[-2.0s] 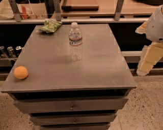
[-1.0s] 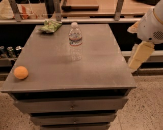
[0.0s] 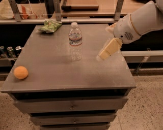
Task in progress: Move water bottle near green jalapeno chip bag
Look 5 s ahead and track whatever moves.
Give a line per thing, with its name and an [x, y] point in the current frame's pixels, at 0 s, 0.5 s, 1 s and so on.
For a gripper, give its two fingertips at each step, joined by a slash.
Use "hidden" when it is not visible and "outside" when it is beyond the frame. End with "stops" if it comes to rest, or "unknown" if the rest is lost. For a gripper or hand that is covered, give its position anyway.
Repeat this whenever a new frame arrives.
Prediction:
clear plastic water bottle: [76, 43] [76, 43] [76, 43] [76, 43] [76, 43] [75, 42] [74, 42] [74, 38] [73, 31] [71, 23] [65, 16]
robot gripper with yellow fingers: [99, 59]/[106, 29] [95, 58]/[104, 29] [86, 56]/[99, 30] [76, 51]/[92, 27] [69, 47]/[85, 27] [65, 45]/[78, 30] [65, 42]/[74, 33] [66, 38]/[74, 30] [65, 31]/[73, 24] [62, 23]/[70, 17] [57, 17]/[65, 11]

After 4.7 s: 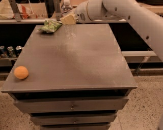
clear plastic water bottle: [69, 20] [64, 14] [60, 13] [58, 13] [56, 14] [56, 16] [56, 19] [56, 20] stops
robot gripper with yellow fingers: [61, 20]/[69, 14] [55, 15]/[63, 9] [52, 13]/[60, 8] [50, 13]/[58, 9] [48, 13]/[57, 9] [49, 15]/[57, 11] [49, 17]/[57, 13] [49, 18]/[58, 14] [47, 20]/[58, 13] [43, 22]/[59, 12] [44, 24]/[61, 12]

